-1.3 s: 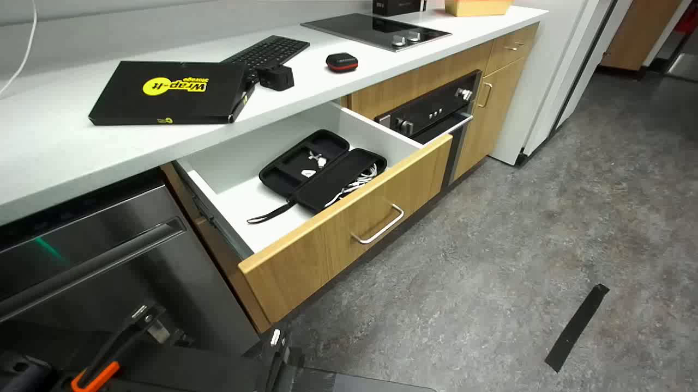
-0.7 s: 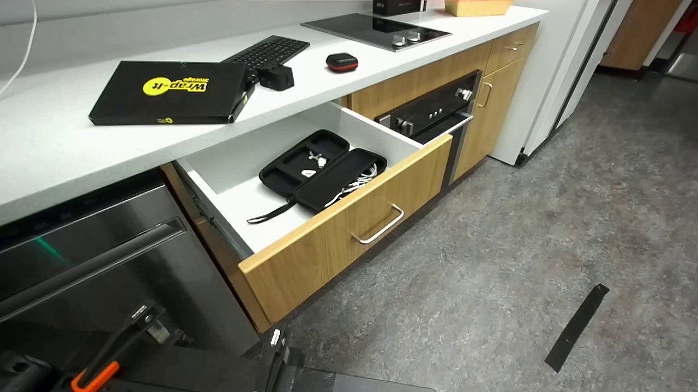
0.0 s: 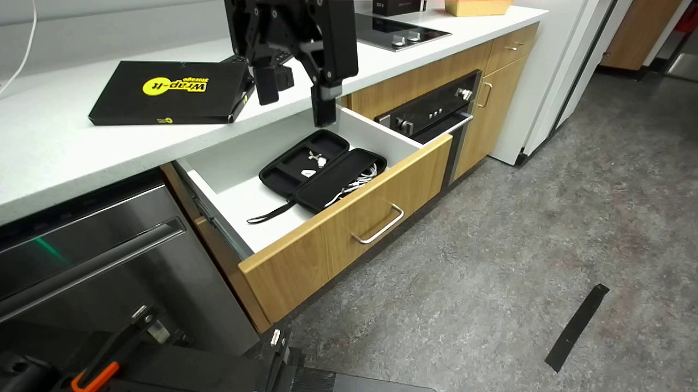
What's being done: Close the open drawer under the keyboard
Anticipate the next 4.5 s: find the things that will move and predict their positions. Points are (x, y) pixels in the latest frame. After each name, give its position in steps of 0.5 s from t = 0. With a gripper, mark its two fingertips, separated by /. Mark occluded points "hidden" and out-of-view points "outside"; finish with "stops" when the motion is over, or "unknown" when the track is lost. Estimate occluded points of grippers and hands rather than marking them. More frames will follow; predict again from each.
wooden drawer with metal handle: (321, 200) (321, 200) (320, 200) (313, 194) (306, 189) (295, 180) (268, 159) (265, 156) (258, 150) (250, 144)
black zip case with earphones: (323, 173) (323, 173) (322, 172) (315, 168) (309, 163) (297, 155) (270, 138) (267, 135) (262, 133) hidden
black robot gripper: (268, 101)/(325, 124) (310, 122)/(362, 147) (348, 143)/(395, 169) (365, 159)/(403, 186) (381, 176)/(412, 202) (385, 183)/(409, 208) (345, 154)/(369, 175) (343, 154)/(367, 176) (328, 152)/(350, 173) (310, 146)/(334, 167)

